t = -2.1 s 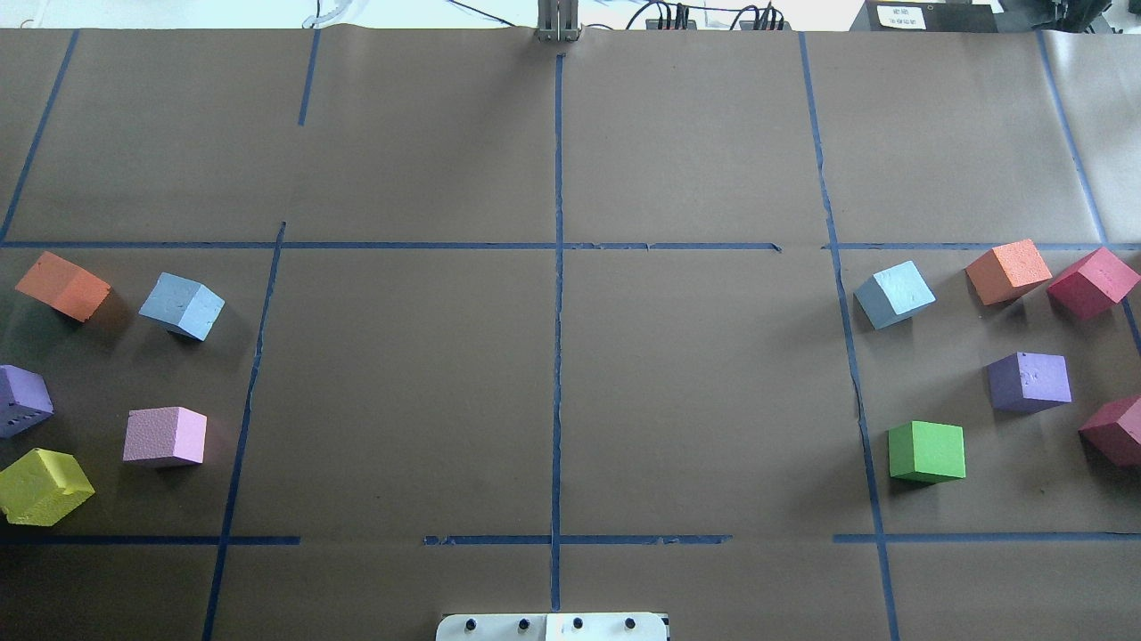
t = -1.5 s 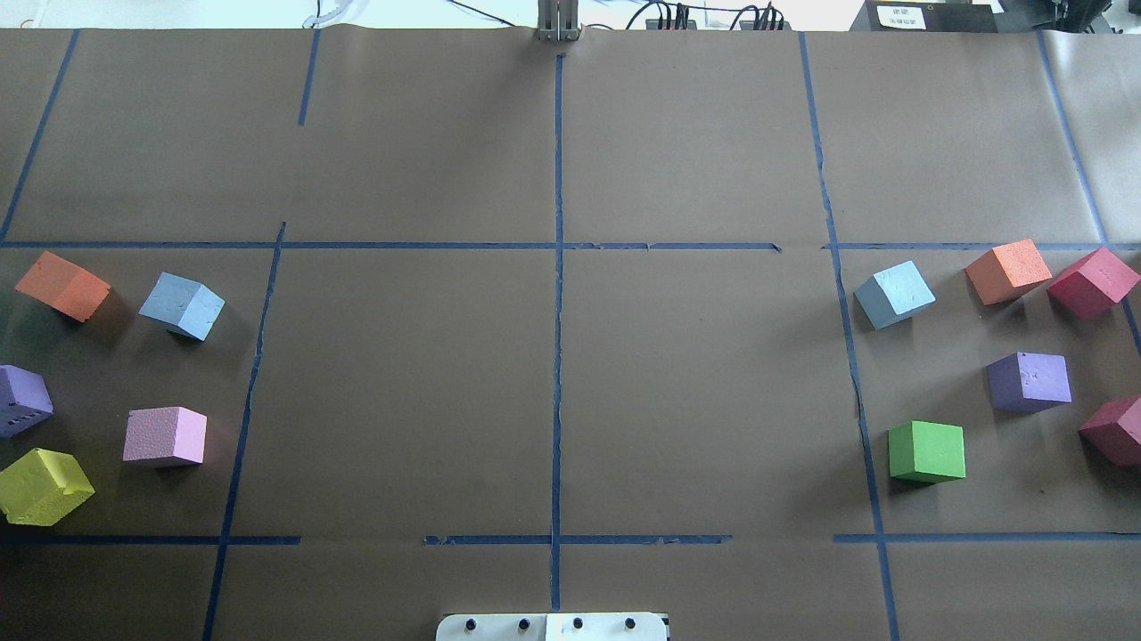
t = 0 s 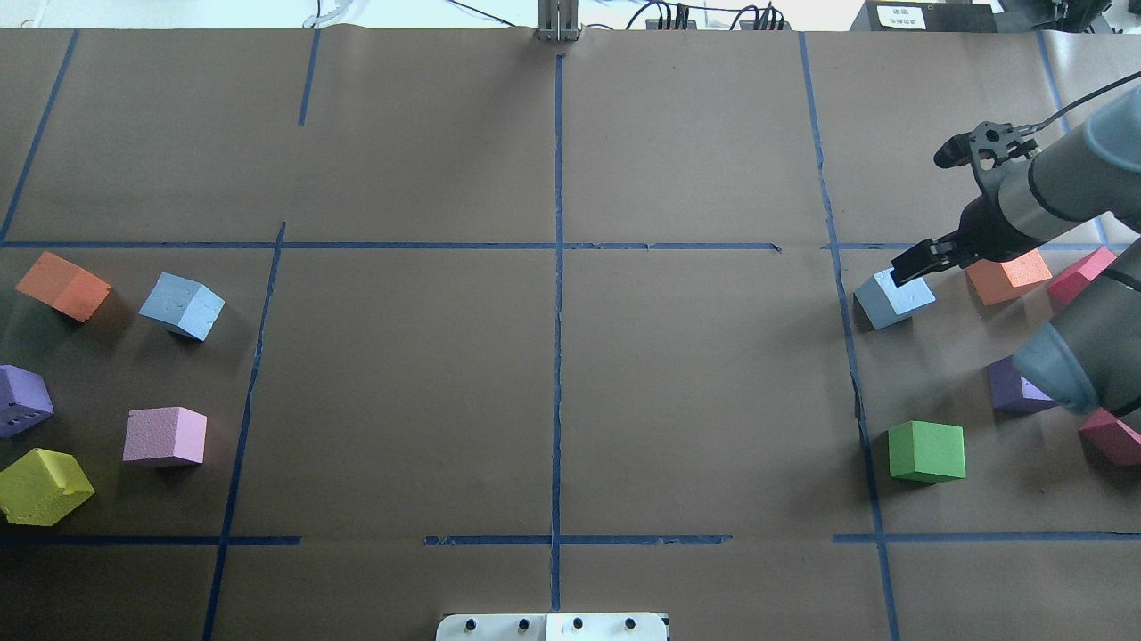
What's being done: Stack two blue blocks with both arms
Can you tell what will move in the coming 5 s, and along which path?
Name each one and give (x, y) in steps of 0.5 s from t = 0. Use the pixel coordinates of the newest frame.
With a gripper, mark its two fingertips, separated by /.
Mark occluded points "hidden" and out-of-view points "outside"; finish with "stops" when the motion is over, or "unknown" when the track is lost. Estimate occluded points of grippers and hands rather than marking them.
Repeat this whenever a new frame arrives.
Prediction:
light blue block: (895, 296) (895, 296) (895, 296) (880, 288) (783, 288) (586, 308) (570, 329) (563, 334) (558, 338) stops
robot's right gripper: (900, 278)/(958, 261) (879, 294)/(937, 278) (872, 310)/(929, 294) (857, 303)/(892, 293) (691, 289)/(730, 288) (568, 309)/(607, 317) (550, 335)/(589, 341) (544, 342)/(583, 347) (540, 347)/(580, 351) (529, 349)/(580, 355) (560, 294)/(633, 306)

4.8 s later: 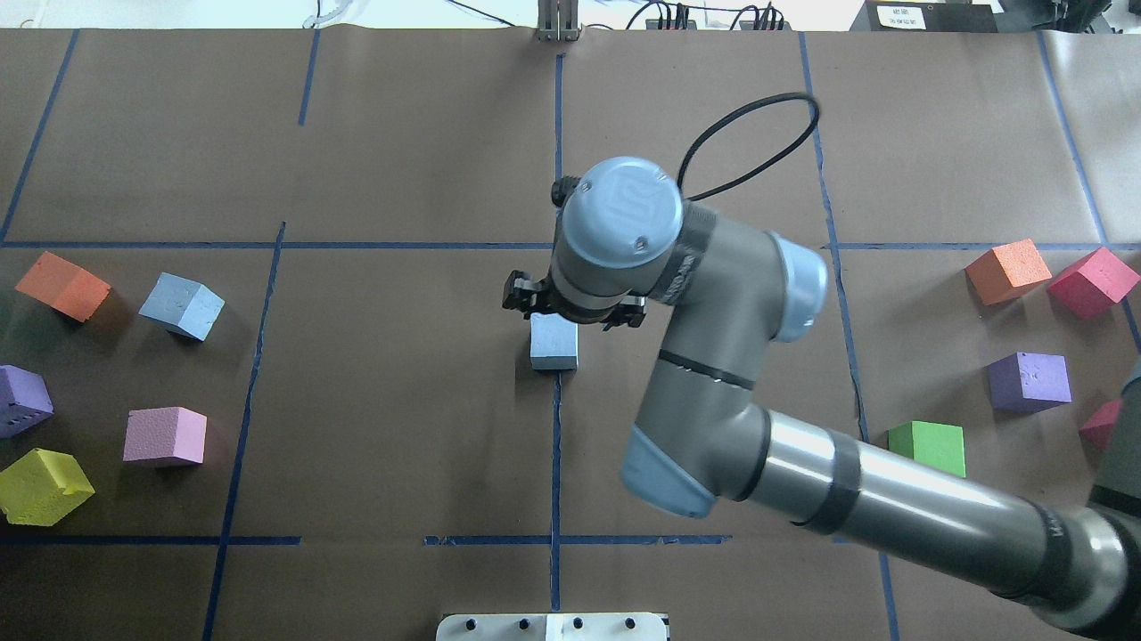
light blue block: (182, 306) (182, 306) (182, 306) (182, 306) (182, 306) (183, 306) (290, 279) (470, 322) (535, 339) (542, 336) (549, 333)
robot's left gripper: outside outside/(21, 278) (106, 264)/(155, 296) (138, 277)/(191, 303) (154, 294)/(211, 313) (162, 297)/(213, 315) (249, 265)/(283, 274) (434, 307)/(472, 311) (522, 334)/(560, 339) (529, 332)/(566, 336) (535, 330)/(572, 332)
robot's right gripper: (528, 317)/(598, 327) (649, 253)/(725, 266) (733, 246)/(807, 253) (747, 253)/(821, 259) (744, 262)/(817, 267) (746, 273)/(819, 277) (806, 278)/(880, 279) (899, 270)/(974, 263) (909, 274)/(983, 267) stops

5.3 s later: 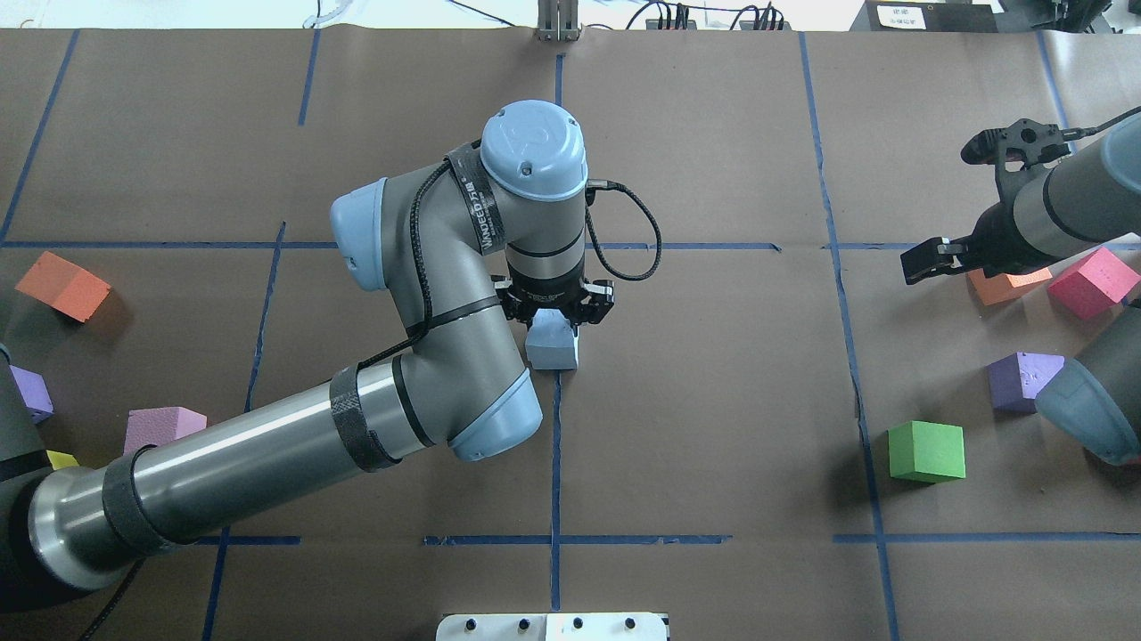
robot's left gripper: (540, 327)/(576, 328) (540, 325)/(577, 326) (530, 323)/(584, 325) (509, 297)/(582, 298) (346, 242)/(421, 249) (70, 206)/(136, 231) outside outside outside outside outside
robot's right gripper: (909, 277)/(980, 270) (907, 278)/(979, 271) (904, 277)/(975, 270) (904, 276)/(975, 269) (981, 234)/(1051, 229) outside outside outside outside outside outside

